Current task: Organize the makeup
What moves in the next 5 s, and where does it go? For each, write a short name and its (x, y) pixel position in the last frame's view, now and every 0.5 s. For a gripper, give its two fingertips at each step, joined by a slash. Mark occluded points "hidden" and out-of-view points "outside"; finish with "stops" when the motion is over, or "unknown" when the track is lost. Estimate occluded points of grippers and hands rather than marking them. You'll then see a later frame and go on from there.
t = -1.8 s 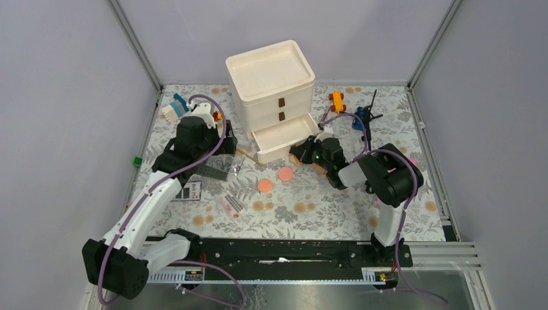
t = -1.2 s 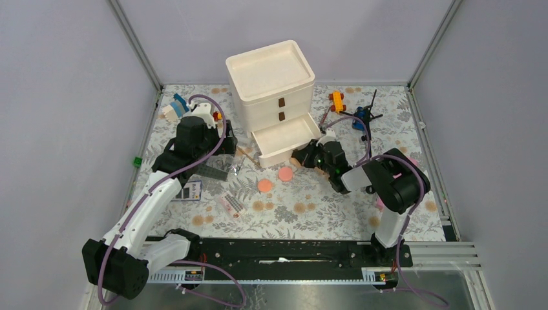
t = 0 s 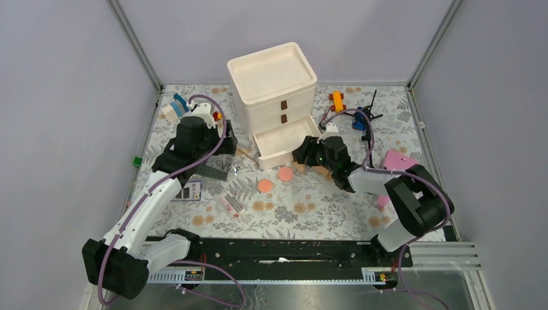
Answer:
robot's left gripper: (211, 140)/(236, 140) (211, 140)/(236, 140) (210, 140)/(236, 139) (209, 140)/(234, 139) (209, 141)/(234, 140) (210, 156)/(230, 148) (217, 169)/(236, 159) (223, 171)/(240, 161) (227, 168)/(234, 164) (229, 167)/(230, 167) (226, 157)/(226, 156)
robot's right gripper: (293, 152)/(305, 152) (308, 152)/(324, 152) (313, 161)/(331, 160) (296, 167)/(310, 164) (286, 178)/(300, 175) (289, 172)/(303, 170) (294, 175)/(309, 173) stops

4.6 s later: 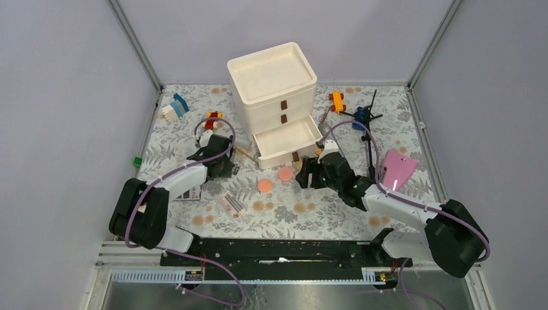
small clear packet: (234, 169) hidden hidden hidden hidden hidden hidden hidden hidden (282, 146) (282, 146)
robot's left gripper: (227, 167)/(227, 167) (224, 158)/(232, 155) (222, 172)/(244, 163) (225, 167)/(241, 160) (230, 166)/(234, 164) (227, 160)/(230, 159) (263, 143)/(268, 142) (279, 142)/(295, 138) (262, 142)/(286, 136) (228, 169)/(251, 162) (220, 200)/(244, 190)
robot's right gripper: (296, 177)/(312, 175) (297, 176)/(314, 174) (300, 176)/(317, 174) (302, 177)/(320, 175) (302, 177)/(320, 175) (302, 177)/(320, 175) (308, 171)/(327, 170) (328, 170)/(349, 172) (328, 174)/(351, 176) (322, 177)/(345, 178) (319, 176)/(341, 176)

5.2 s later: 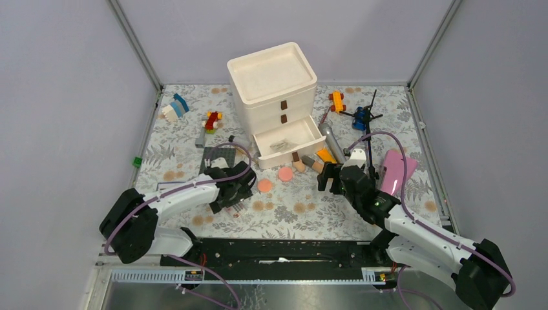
pink false eyelash pack: (232, 205) (232, 205) (235, 201) (242, 178) hidden hidden hidden (286, 134) stops
robot's left gripper: (220, 207)/(243, 196) (220, 211)/(241, 200) (224, 206)/(239, 198) (245, 153)/(263, 153) (279, 123)/(291, 135) (285, 127)/(289, 143) (283, 124)/(288, 147) (285, 118)/(295, 140) (258, 117)/(284, 123) (208, 170)/(230, 155) (172, 190)/(183, 167)
robot's right gripper: (318, 176)/(340, 177) (318, 176)/(340, 177) (318, 176)/(340, 176) (320, 174)/(342, 175) (329, 173)/(352, 172) (333, 171)/(356, 171) (332, 172)/(356, 171) (333, 172)/(357, 171) (329, 173)/(354, 172) (323, 174)/(347, 172) (320, 172)/(343, 170)

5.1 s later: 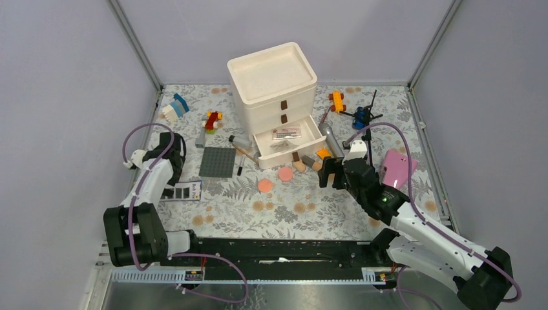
white palette card with dark rectangles: (179, 191) (179, 191) (182, 191) (200, 191) (216, 196) (236, 208) (246, 216) (247, 217) (247, 217) (254, 214) (258, 213)
dark gray square baseplate: (218, 162) (218, 162) (218, 162) (221, 161) (230, 160) stops
thin makeup pen with black cap: (241, 165) (241, 165) (241, 165) (242, 165) (252, 164) (257, 163) stops
robot's left gripper: (166, 193)/(174, 170) (157, 198)/(162, 176) (159, 190)/(166, 172) (183, 183)/(192, 169) (201, 185)/(213, 173) (224, 191)/(238, 181) (229, 196)/(250, 184) (219, 205)/(236, 198) (231, 219)/(234, 218) (243, 223)/(243, 223) (250, 223)/(250, 222)
robot's right gripper: (319, 172)/(342, 169) (316, 174)/(339, 170) (316, 173)/(339, 170) (320, 175)/(343, 172) (322, 174)/(345, 173) (322, 174)/(344, 173) (307, 186)/(326, 186) (279, 218)/(295, 217) (270, 226)/(284, 229) (267, 225)/(280, 229) (267, 223)/(279, 228)

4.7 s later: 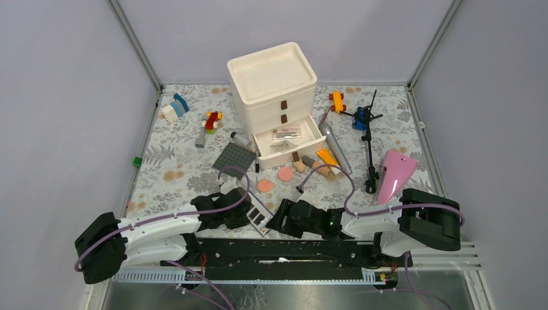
white palette card with dark rectangles: (257, 213) (258, 213) (259, 212) (259, 212) (259, 212) (259, 212) (258, 212) (258, 213) (258, 213) (273, 186) (277, 157)
robot's left gripper: (247, 223)/(248, 223) (250, 222)/(250, 222) (236, 219)/(241, 218) (230, 211)/(241, 207) (230, 207)/(237, 204) (231, 205)/(234, 204) (232, 204)/(234, 203) (233, 204)/(234, 203) (233, 204)/(234, 203) (230, 186)/(244, 180) (221, 176)/(237, 171)
robot's right gripper: (266, 225)/(279, 229) (272, 220)/(286, 225) (287, 209)/(303, 214) (274, 210)/(290, 214) (272, 211)/(287, 214) (271, 211)/(285, 214) (270, 212)/(283, 215) (268, 214)/(278, 217) (271, 217)/(272, 218) (281, 199)/(281, 199) (295, 167)/(295, 167)

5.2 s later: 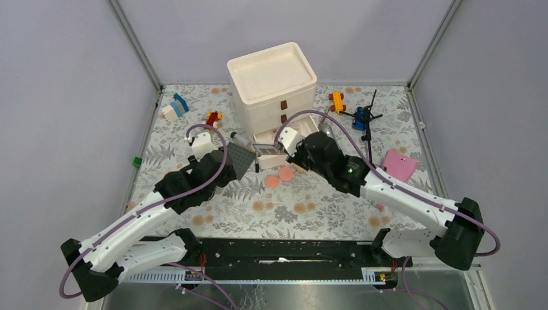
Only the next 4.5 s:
white palette card with dark rectangles: (269, 149) (275, 139) (283, 143) stops
robot's left gripper: (214, 171)/(232, 166) (209, 167)/(227, 162) (209, 167)/(228, 162) (212, 168)/(233, 163) (217, 170)/(238, 165) (216, 172)/(235, 165) (217, 170)/(236, 163) (222, 171)/(243, 165) (218, 170)/(239, 163) (207, 162)/(228, 152)
robot's right gripper: (295, 148)/(295, 148) (293, 134)/(293, 134) (295, 129)/(302, 114) (304, 125)/(323, 109) (324, 143)/(347, 143) (330, 159)/(352, 161) (324, 162)/(345, 163) (321, 164)/(339, 164) (303, 173)/(320, 170) (309, 165)/(327, 165)

